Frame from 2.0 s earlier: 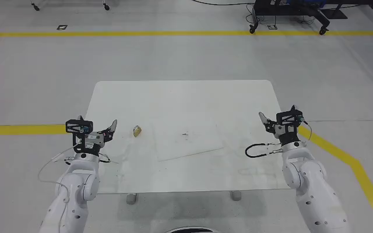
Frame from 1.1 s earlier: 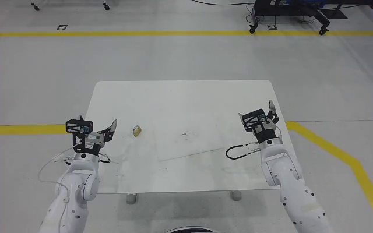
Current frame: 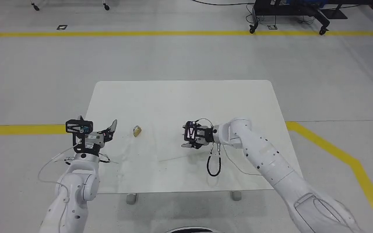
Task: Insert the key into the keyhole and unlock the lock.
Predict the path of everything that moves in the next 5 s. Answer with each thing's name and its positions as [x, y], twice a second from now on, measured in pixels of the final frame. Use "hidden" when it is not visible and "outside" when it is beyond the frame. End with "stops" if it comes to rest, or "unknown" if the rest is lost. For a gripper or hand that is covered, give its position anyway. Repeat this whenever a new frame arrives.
small silver key: [185, 135] hidden hidden [188, 125] [205, 123] [201, 123] [188, 126] [176, 127] [168, 126] [166, 128] [166, 129]
robot's left gripper: [100, 122] [100, 122] [100, 122] [100, 122] [100, 122] [127, 125] [154, 128] [162, 134] stops
robot's right gripper: [186, 138] [186, 133] [184, 132] [191, 126] [208, 123] [204, 124] [194, 127] [179, 126] [174, 125] [171, 127] [171, 128]

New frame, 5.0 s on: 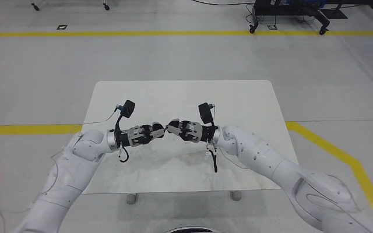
small silver key: [166, 129] [165, 131] [167, 132] [166, 133] [165, 133] [165, 134] [169, 131] [182, 119] [189, 115] stops
robot's left gripper: [160, 132] [158, 131] [159, 133] [160, 133] [159, 133] [159, 133] [159, 134] [127, 119] [129, 128] [135, 127] [136, 127]
robot's right gripper: [171, 128] [174, 135] [175, 135] [172, 137] [171, 136] [171, 135] [172, 135] [197, 116] stops

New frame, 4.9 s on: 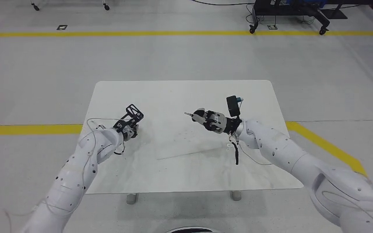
small silver key: [189, 115] [189, 115] [189, 115] [189, 115] [189, 115] [189, 115] [189, 115] [189, 109] [188, 107] [191, 102] [194, 99]
brass padlock: [137, 131] [142, 130] [142, 135] [141, 135] [143, 135] [145, 128] [149, 131] [158, 123] [163, 113] [173, 96] [178, 86]
robot's left gripper: [135, 127] [140, 129] [141, 133] [139, 135] [140, 133] [141, 125] [145, 128] [160, 119] [166, 118] [172, 86] [177, 84]
robot's right gripper: [197, 117] [197, 117] [197, 117] [197, 117] [197, 117] [197, 117] [196, 117] [196, 113] [196, 112] [201, 104] [201, 104]

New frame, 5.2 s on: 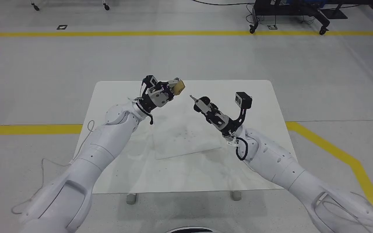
small silver key: [194, 98] [191, 98] [193, 103] [191, 108] [192, 106] [194, 105] [194, 104] [194, 103] stops
brass padlock: [178, 86] [178, 86] [179, 87] [185, 96] [187, 97] [188, 97] [186, 95] [186, 93] [187, 92] stops
robot's left gripper: [177, 84] [177, 84] [178, 84] [183, 93] [185, 95] [186, 95] [184, 91] [183, 89] [185, 89] stops
robot's right gripper: [201, 104] [198, 104] [199, 109] [197, 113] [197, 111] [198, 108] [200, 107] [200, 106] [197, 108] [202, 105] [200, 105]

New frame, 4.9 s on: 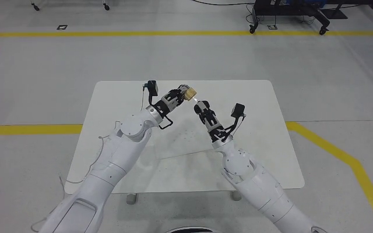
brass padlock: [189, 93] [189, 93] [189, 93] [189, 95] [189, 97] [189, 97] [189, 97] [189, 97] [191, 98] [192, 99] [193, 100]
robot's left gripper: [186, 90] [187, 91] [187, 91] [187, 92] [187, 94] [187, 94] [187, 94] [187, 93] [188, 95] [190, 97] [191, 97]

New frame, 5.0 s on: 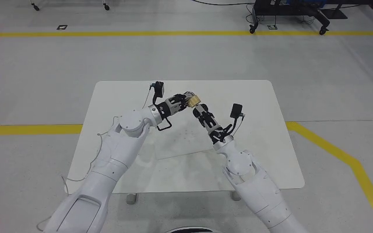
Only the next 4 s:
small silver key: [196, 105] [196, 105] [196, 106] [198, 106] [200, 108] [202, 108] [192, 114] [197, 133] [196, 141]
brass padlock: [193, 100] [193, 100] [193, 100] [195, 100] [197, 102] [198, 103] [192, 105] [196, 126] [195, 134]
robot's left gripper: [191, 97] [191, 97] [191, 97] [192, 97] [196, 99] [195, 98] [192, 98] [194, 128] [192, 114]
robot's right gripper: [199, 109] [200, 109] [198, 110] [202, 110] [203, 112] [206, 112] [223, 106] [240, 107] [243, 105]

